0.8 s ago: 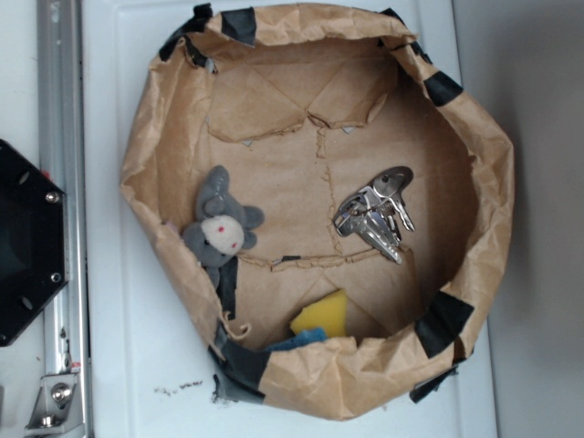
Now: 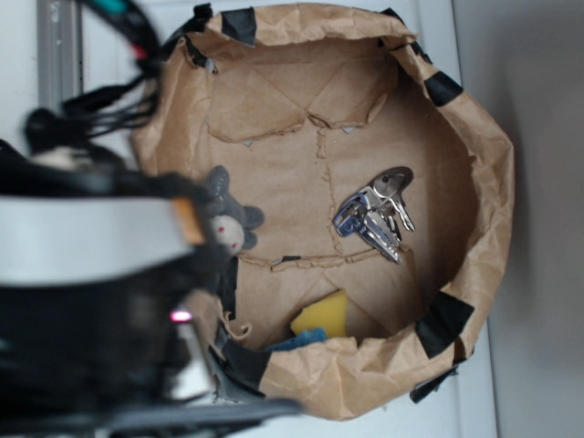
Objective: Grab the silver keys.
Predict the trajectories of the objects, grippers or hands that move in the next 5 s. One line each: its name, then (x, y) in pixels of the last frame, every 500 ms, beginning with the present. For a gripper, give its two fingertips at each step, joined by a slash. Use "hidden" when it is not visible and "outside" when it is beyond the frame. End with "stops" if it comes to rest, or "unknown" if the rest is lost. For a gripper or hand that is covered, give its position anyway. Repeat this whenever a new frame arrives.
robot's right gripper: (134, 199)/(176, 332) (253, 164)/(291, 283) (294, 141)/(337, 232) (317, 141)/(359, 226) (329, 140)/(369, 222) (357, 146)/(394, 222) (363, 159)/(387, 203) (373, 166)/(383, 185) (351, 179)/(361, 200) (320, 143)/(329, 167) (325, 168)/(333, 193)

